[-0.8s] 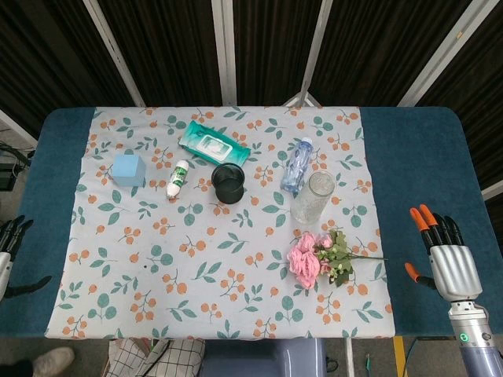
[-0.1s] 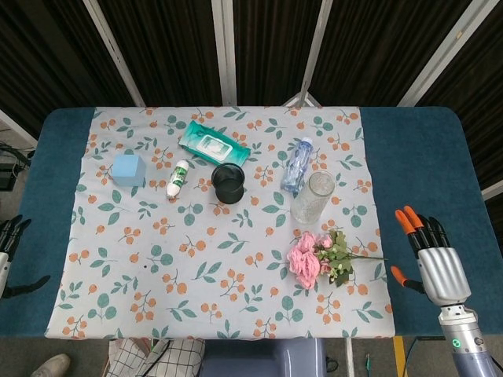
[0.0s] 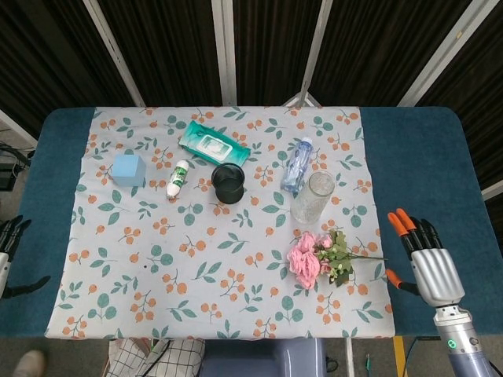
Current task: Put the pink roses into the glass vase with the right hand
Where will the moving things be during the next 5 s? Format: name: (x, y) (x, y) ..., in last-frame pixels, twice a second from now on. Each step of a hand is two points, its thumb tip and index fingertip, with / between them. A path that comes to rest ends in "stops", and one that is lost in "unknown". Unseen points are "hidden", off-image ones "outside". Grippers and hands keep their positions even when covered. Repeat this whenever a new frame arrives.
pink rose bouquet: (323, 258) (323, 258) (323, 258) (321, 274) (355, 218) (389, 159) (394, 121) (374, 124) (381, 130) (367, 148) (353, 164)
right robot hand: (387, 270)/(389, 214) (347, 284)/(338, 231) (330, 284)/(317, 234) (323, 275)/(317, 260) (347, 226)/(353, 214) (370, 163)/(384, 158) (370, 115)/(384, 116) (353, 118)/(367, 120) (360, 124)/(373, 126) (348, 145)/(362, 145) (335, 168)/(349, 163)

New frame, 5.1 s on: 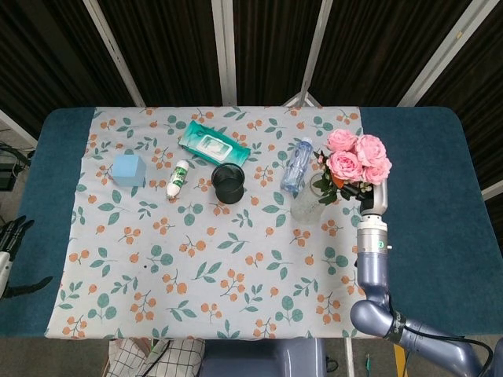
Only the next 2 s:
pink rose bouquet: (351, 167) (335, 166) (326, 170) (321, 174) (324, 185)
right robot hand: (333, 173)/(347, 166) (321, 175)/(334, 164) (312, 180)/(339, 130) (309, 191)/(341, 134) (330, 220)/(358, 164)

